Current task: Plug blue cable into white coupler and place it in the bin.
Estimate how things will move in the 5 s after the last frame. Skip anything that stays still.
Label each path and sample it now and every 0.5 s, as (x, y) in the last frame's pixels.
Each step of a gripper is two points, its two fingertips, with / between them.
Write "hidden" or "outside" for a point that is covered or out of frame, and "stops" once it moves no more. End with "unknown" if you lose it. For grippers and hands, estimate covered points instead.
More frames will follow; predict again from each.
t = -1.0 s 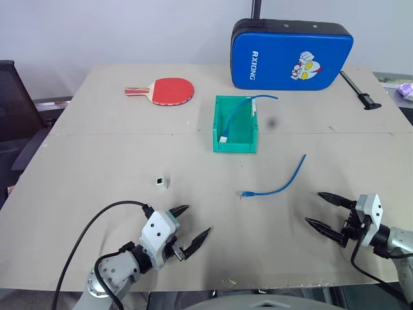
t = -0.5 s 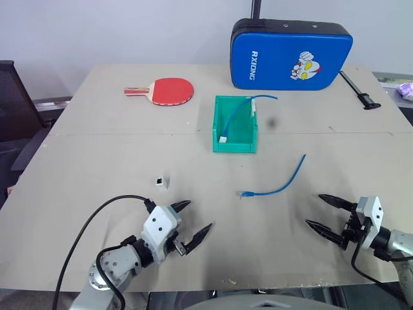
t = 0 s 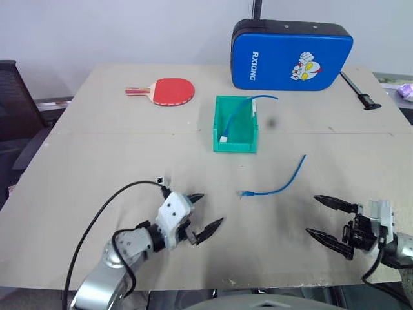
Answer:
blue network cable: (279, 186) (279, 186) (279, 186) (283, 183) (293, 175) (299, 168) (301, 164) (309, 148) (308, 136) (296, 129) (279, 117)
white coupler: (161, 183) hidden hidden (161, 183) (161, 183) (161, 183) (161, 183) (161, 183) (161, 183) (180, 178) (211, 171)
left gripper: (205, 195)/(224, 218) (225, 179)/(234, 206) (237, 178)/(243, 203) (248, 187)/(251, 196) (271, 190)/(273, 193) (275, 190)/(277, 193) (275, 190)/(278, 194) (229, 182)/(246, 196) (158, 183)/(189, 189) (169, 176)/(194, 178) (208, 167)/(220, 169)
right gripper: (314, 196)/(305, 229) (314, 192)/(306, 225) (314, 193)/(304, 226) (314, 193)/(301, 218) (294, 183)/(284, 194) (279, 182)/(275, 187) (276, 181)/(274, 184) (279, 165)/(276, 168) (270, 158)/(267, 163) (258, 154)/(254, 159) (242, 148)/(238, 154)

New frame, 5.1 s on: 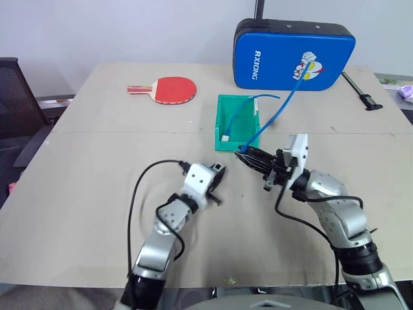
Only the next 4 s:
blue network cable: (276, 114) (274, 115) (273, 117) (269, 119) (264, 122) (244, 125) (250, 102) (257, 80) (256, 67)
white coupler: (217, 169) (229, 163) (233, 161) (232, 163) (232, 164) (228, 166) (230, 147) (231, 128) (232, 118)
left gripper: (216, 165)/(225, 167) (226, 159)/(236, 162) (231, 157)/(240, 161) (229, 159)/(238, 163) (228, 161)/(237, 165) (225, 163)/(234, 167) (214, 154)/(227, 160) (203, 145)/(219, 154) (197, 136)/(216, 146)
right gripper: (239, 147)/(234, 152) (238, 147)/(234, 153) (240, 148)/(236, 154) (235, 152)/(231, 158) (234, 154)/(230, 161) (228, 158)/(225, 162) (231, 136)/(227, 141) (233, 115)/(229, 119) (235, 102)/(230, 107)

